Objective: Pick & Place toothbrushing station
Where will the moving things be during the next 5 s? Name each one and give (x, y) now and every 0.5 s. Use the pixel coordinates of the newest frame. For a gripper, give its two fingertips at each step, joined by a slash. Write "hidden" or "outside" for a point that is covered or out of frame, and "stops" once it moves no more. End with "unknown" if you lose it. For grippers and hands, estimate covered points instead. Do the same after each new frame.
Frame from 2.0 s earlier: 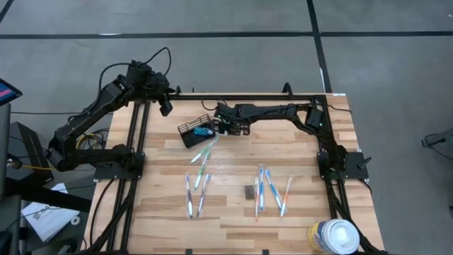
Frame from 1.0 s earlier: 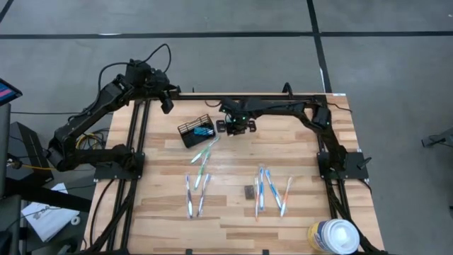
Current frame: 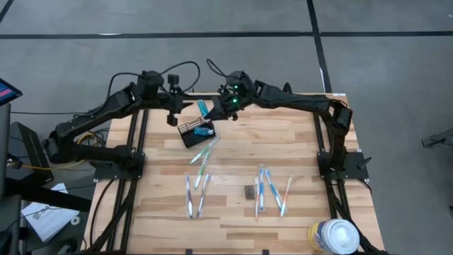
small blue mouthwash bottle: (203, 109) (203, 108) (202, 107) (202, 108) (202, 109) (200, 108) (199, 106) (197, 118) (200, 122) (201, 125) (200, 126)
robot's left gripper: (194, 98)/(193, 103) (203, 108)/(202, 113) (207, 108)/(206, 115) (207, 109)/(206, 115) (207, 110)/(206, 114) (208, 103)/(209, 106) (197, 100)/(198, 102) (198, 115)/(200, 117) (203, 121)/(204, 123) stops
robot's right gripper: (206, 118)/(207, 119) (207, 117)/(208, 118) (206, 117)/(207, 119) (206, 117)/(207, 119) (206, 117)/(208, 119) (215, 116)/(217, 120) (237, 121)/(238, 122) (242, 125)/(242, 124) (242, 125)/(242, 124) (242, 127)/(241, 126) (243, 128)/(241, 128)

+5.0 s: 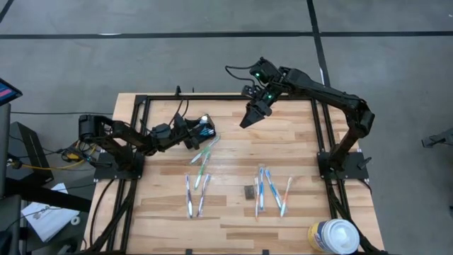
small blue mouthwash bottle: (200, 126) (196, 131) (193, 134) stops
robot's left gripper: (204, 120)/(206, 124) (204, 120)/(208, 126) (204, 117)/(207, 124) (198, 110)/(197, 116) (201, 124)/(199, 130) (196, 133)/(196, 138) (198, 150)/(199, 155) (198, 149)/(200, 153) (197, 149)/(200, 153) (212, 142)/(213, 146) (211, 121)/(210, 126)
robot's right gripper: (243, 128)/(241, 128) (243, 128)/(240, 127) (241, 126)/(239, 126) (229, 116)/(220, 112) (207, 84)/(204, 78) (200, 103)/(203, 98) (207, 120)/(206, 113) (213, 121)/(210, 115) (214, 122)/(210, 116) (232, 115)/(225, 108) (261, 152)/(265, 146)

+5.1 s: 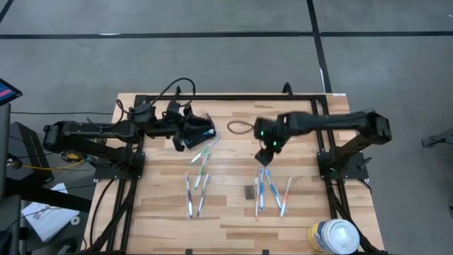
blue toothbrush: (273, 189) (273, 189) (273, 189) (273, 189) (273, 190) (269, 186) (253, 163) (237, 132) (220, 98) (211, 94) (201, 90)
robot's left gripper: (211, 123)/(210, 128) (211, 125)/(209, 129) (211, 125)/(210, 129) (211, 125)/(210, 129) (211, 126)/(210, 131) (211, 126)/(210, 131) (209, 115)/(208, 120) (173, 71)/(176, 75) (158, 66)/(161, 69) (160, 68)/(163, 71) (161, 69)/(163, 72)
robot's right gripper: (262, 161)/(266, 156) (267, 174)/(273, 171) (265, 168)/(270, 165) (266, 174)/(272, 172) (267, 173)/(269, 172) (262, 169)/(262, 169) (245, 147)/(245, 147) (226, 102)/(226, 102) (225, 85)/(225, 85) (196, 83)/(196, 83) (200, 80)/(200, 80)

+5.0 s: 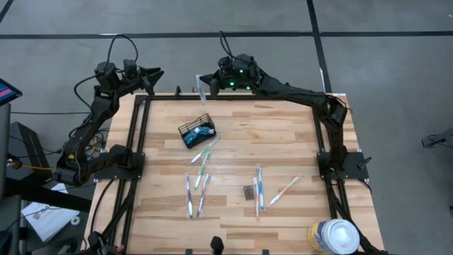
blue toothbrush: (201, 90) (199, 99) (201, 107) (204, 110) (204, 117) (205, 120) (206, 123) (206, 123) stops
robot's left gripper: (161, 69)/(163, 72) (161, 69)/(163, 72) (161, 69)/(163, 72) (161, 69)/(164, 72) (161, 70)/(164, 73) (161, 70)/(164, 73) (161, 70)/(164, 73) (161, 70)/(164, 73) (161, 70)/(164, 73) (190, 103)/(189, 107) (206, 121)/(205, 125)
robot's right gripper: (200, 80)/(200, 80) (199, 91)/(199, 91) (201, 96)/(201, 96) (203, 98)/(203, 98) (201, 104)/(201, 104) (201, 109)/(201, 109) (204, 113)/(204, 113) (204, 112)/(205, 109) (203, 113)/(205, 107) (218, 125)/(219, 121) (253, 168)/(263, 164)

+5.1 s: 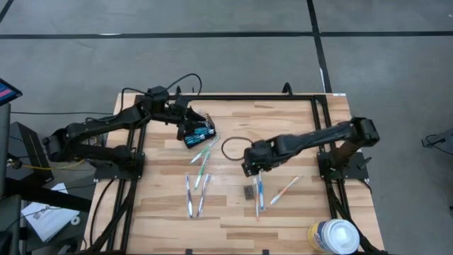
blue toothbrush: (260, 188) (260, 188) (260, 188) (261, 187) (261, 186) (262, 185) (265, 184) (263, 173) (247, 148) (226, 119) (208, 95)
robot's left gripper: (206, 119)/(206, 124) (191, 99)/(191, 102) (189, 99)/(190, 102) (190, 103)/(190, 107) (190, 104)/(190, 107) (190, 104)/(190, 107) (190, 106)/(190, 109) (190, 106)/(190, 109) (188, 101)/(188, 104) (181, 92)/(182, 95) (181, 92)/(182, 95)
robot's right gripper: (253, 170)/(264, 167) (249, 175)/(260, 172) (255, 170)/(266, 168) (258, 169)/(264, 169) (256, 167)/(263, 166) (260, 168)/(268, 166) (262, 167)/(267, 166) (265, 161)/(265, 161) (245, 109)/(245, 109) (228, 90)/(228, 90) (210, 79)/(210, 79)

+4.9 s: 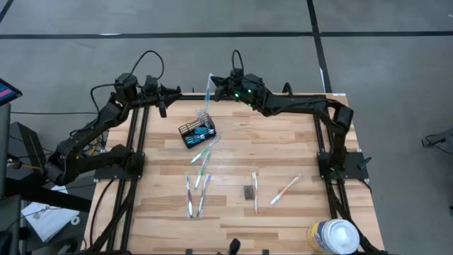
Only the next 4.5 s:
blue toothbrush: (208, 94) (207, 97) (206, 100) (202, 107) (200, 114) (201, 118) (203, 118) (204, 108) (204, 104) (203, 110)
robot's right gripper: (211, 78)/(211, 78) (210, 82)/(210, 82) (205, 87)/(205, 87) (200, 93)/(200, 93) (197, 100)/(197, 100) (197, 105)/(197, 105) (200, 109)/(201, 107) (197, 104)/(200, 94) (199, 98)/(202, 89) (199, 116)/(201, 108)

